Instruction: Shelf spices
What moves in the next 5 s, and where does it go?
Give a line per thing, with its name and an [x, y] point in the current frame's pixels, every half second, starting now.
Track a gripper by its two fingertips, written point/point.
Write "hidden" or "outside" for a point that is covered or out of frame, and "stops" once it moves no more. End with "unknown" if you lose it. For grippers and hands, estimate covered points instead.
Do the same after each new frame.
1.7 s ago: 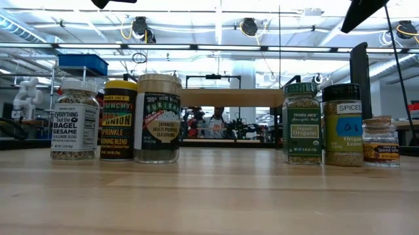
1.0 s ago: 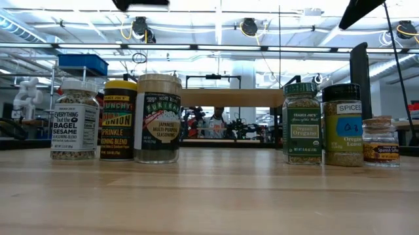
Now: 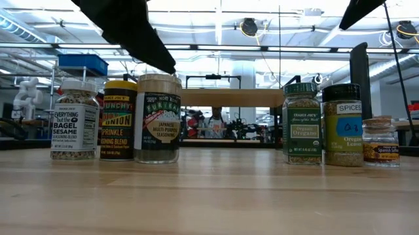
robot's left gripper: [175, 72]/[173, 66] [171, 85]/[164, 85] [171, 86]/[161, 90] [171, 75]/[162, 78] outside [184, 2]/outside [180, 2]/outside [179, 3]/outside [174, 2]/outside outside outside
robot's right gripper: [361, 7]/[344, 28] [361, 7]/[343, 28] [360, 7]/[343, 27] [360, 7]/[343, 28] [386, 10]/[366, 34] outside/[390, 27] outside/[389, 64] [406, 105]/[377, 101] [383, 113]/[361, 110] [383, 120]/[357, 116] [383, 138]/[358, 129]

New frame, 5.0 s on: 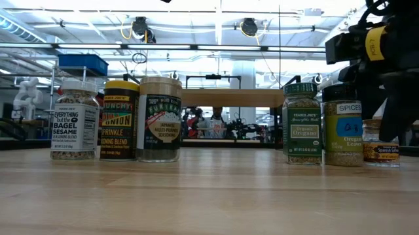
small saffron jar with cork lid: [380, 142] [381, 142] [381, 142] [370, 109] [356, 72] [320, 53] [291, 31] [275, 17] [268, 13] [265, 11] [262, 10]
robot's left gripper: outside outside outside outside outside outside [249, 12]/outside [254, 13]/outside [257, 34]/outside [261, 33]/[276, 4] [264, 27]/[277, 3]
robot's right gripper: [383, 139]/[358, 130] [385, 138]/[366, 133] [385, 137]/[370, 134] [387, 115]/[373, 116] [358, 60]/[348, 69] [321, 40]/[314, 50] [294, 13]/[288, 29] outside/[272, 16] outside/[268, 11] outside/[266, 8] outside/[266, 8]

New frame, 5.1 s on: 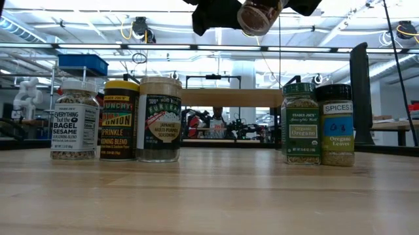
small saffron jar with cork lid: [262, 10] [263, 10] [251, 1] hidden hidden hidden hidden hidden hidden hidden hidden
robot's left gripper: [265, 27]/[276, 5] [266, 26]/[276, 7] [259, 6]/outside outside outside outside outside outside outside outside outside
robot's right gripper: outside/[266, 8] outside/[266, 9] outside outside outside outside outside outside outside outside outside

